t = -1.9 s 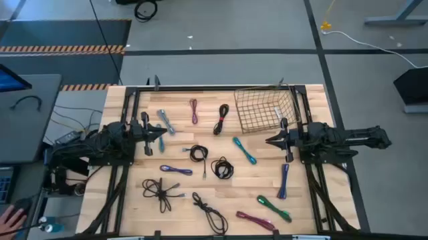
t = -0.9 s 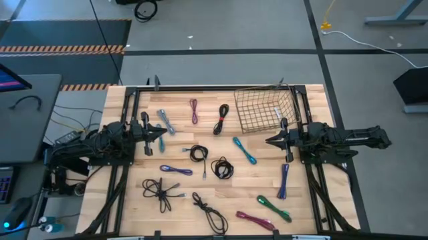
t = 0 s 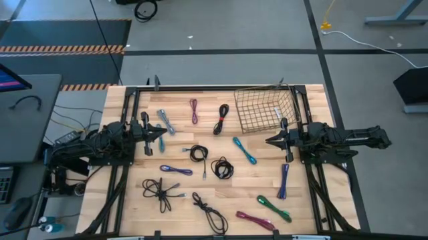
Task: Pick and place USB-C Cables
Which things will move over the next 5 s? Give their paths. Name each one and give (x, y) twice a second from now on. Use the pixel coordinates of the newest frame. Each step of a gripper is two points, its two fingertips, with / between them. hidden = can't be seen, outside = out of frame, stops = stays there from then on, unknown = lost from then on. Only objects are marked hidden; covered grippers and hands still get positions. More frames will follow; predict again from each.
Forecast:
robot's left gripper: (168, 130)/(168, 131) (167, 130)/(168, 131) (168, 130)/(168, 131) (167, 130)/(168, 131) (167, 129)/(167, 130) (162, 124)/(162, 125) (158, 121)/(158, 122) (151, 116)/(151, 118) (158, 106)/(158, 113) (156, 111)/(158, 118) (172, 129)/(174, 136)
robot's right gripper: (266, 142)/(266, 140) (266, 142)/(266, 140) (266, 142)/(266, 140) (266, 141)/(266, 139) (273, 133)/(272, 131) (286, 125)/(285, 123) (292, 121)/(292, 120) (297, 121)/(296, 119) (297, 109)/(296, 106) (295, 94)/(294, 88) (287, 94)/(285, 88)

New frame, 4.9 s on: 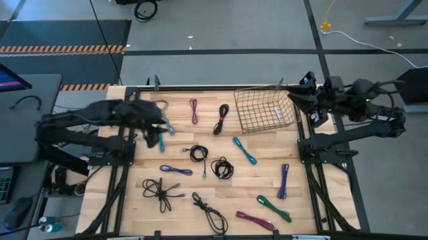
coiled black cable with silver plugs: (199, 155) (199, 155) (199, 155) (199, 155) (199, 154) (199, 153) (200, 152) (204, 142) (203, 125) (199, 111) (199, 112)
robot's left gripper: (168, 125)/(170, 132) (189, 147)/(190, 155) (195, 159)/(195, 168) (201, 157)/(200, 166) (198, 152)/(198, 161) (198, 153)/(197, 162) (198, 154)/(198, 158) (203, 151)/(203, 152) (204, 125)/(205, 126) (201, 119)/(202, 120) (201, 119)/(201, 121)
robot's right gripper: (287, 94)/(285, 88) (287, 95)/(285, 88) (288, 96)/(286, 90) (288, 98)/(286, 91) (289, 98)/(286, 92) (290, 98)/(287, 92) (290, 98)/(287, 92) (289, 98)/(288, 94) (283, 97)/(282, 96) (252, 105)/(252, 101) (229, 116)/(229, 110)

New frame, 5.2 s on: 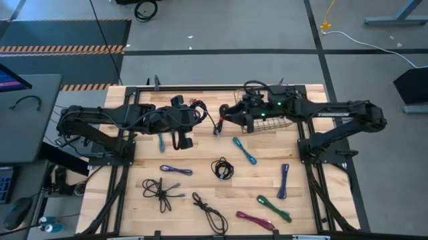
coiled black cable with silver plugs: (199, 112) (199, 112) (199, 112) (200, 111) (203, 103) (216, 89) (243, 80) (271, 72) (274, 73) (272, 77) (270, 81)
robot's left gripper: (201, 119)/(201, 121) (201, 120)/(201, 121) (201, 120)/(201, 121) (202, 119)/(202, 120) (204, 117)/(205, 126) (201, 121)/(202, 133) stops
robot's right gripper: (223, 117)/(222, 112) (211, 113)/(210, 109) (198, 115)/(197, 110) (200, 111)/(200, 110) (201, 111)/(201, 109) (212, 87)/(212, 86) (239, 75)/(239, 74) (271, 71)/(272, 70) (279, 73)/(280, 72) (269, 77)/(271, 76) (261, 80)/(262, 80)

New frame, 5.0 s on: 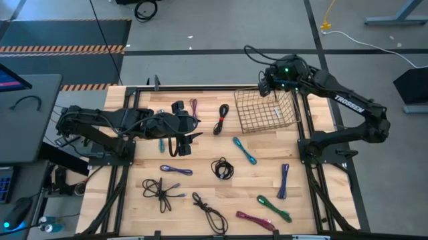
coiled black cable with silver plugs: (270, 81) (269, 93) (272, 101) (271, 105) (268, 103) (265, 101) (260, 105) (256, 108) (247, 111) stops
robot's left gripper: (201, 121)/(203, 132) (201, 121)/(203, 132) (201, 121)/(203, 132) (201, 121)/(203, 132) (201, 121)/(203, 132) (201, 121)/(203, 132) (201, 121)/(203, 132) (201, 121)/(203, 132) (198, 122)/(201, 132) (204, 125)/(207, 135) (211, 118)/(215, 126)
robot's right gripper: (261, 80)/(262, 80) (261, 91)/(263, 91) (267, 100)/(268, 99) (266, 103)/(267, 102) (263, 100)/(264, 100) (259, 99)/(260, 99) (254, 104)/(255, 103) (250, 104)/(253, 104) (243, 98)/(245, 98) (251, 82)/(250, 80) (273, 79)/(269, 75)

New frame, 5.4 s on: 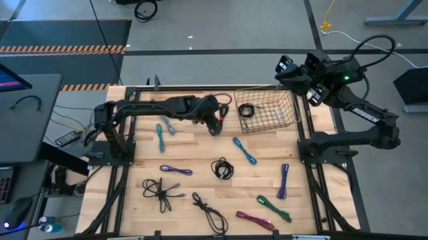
black cable with red strap: (221, 119) (221, 119) (221, 119) (221, 119) (225, 120) (225, 109) (219, 95) (214, 85) (210, 85) (209, 83) (212, 80)
robot's left gripper: (214, 115)/(219, 122) (216, 120)/(221, 126) (218, 122)/(223, 128) (217, 127)/(221, 133) (217, 127)/(218, 128) (214, 117)/(215, 118) (208, 99)/(209, 101) (199, 97)/(200, 99) (195, 95)/(196, 98) stops
robot's right gripper: (283, 80)/(278, 76) (300, 83)/(294, 78) (301, 86)/(295, 80) (302, 86)/(295, 81) (302, 86)/(295, 81) (309, 87)/(302, 83) (284, 89)/(279, 85) (249, 82)/(247, 77) (227, 85)/(225, 79) (215, 81)/(213, 75) (215, 77)/(214, 74)

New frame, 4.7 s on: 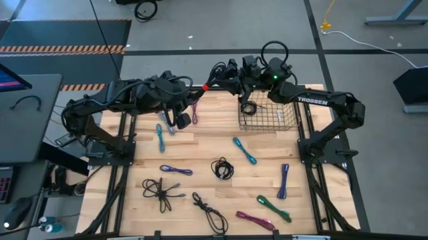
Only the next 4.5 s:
black cable with red strap: (209, 82) (215, 78) (222, 74) (228, 69) (274, 73) (285, 85) (275, 95) (266, 104) (267, 106) (266, 112)
robot's left gripper: (195, 96)/(196, 98) (196, 96)/(197, 99) (203, 88)/(207, 101) (198, 90)/(202, 102) stops
robot's right gripper: (216, 79)/(213, 73) (215, 76)/(215, 75) (213, 76)/(213, 76) (236, 61)/(236, 60) (286, 64)/(287, 64) (300, 79)/(301, 79) (278, 90)/(278, 90) (272, 97)/(272, 97) (273, 100)/(273, 100) (272, 107)/(272, 107)

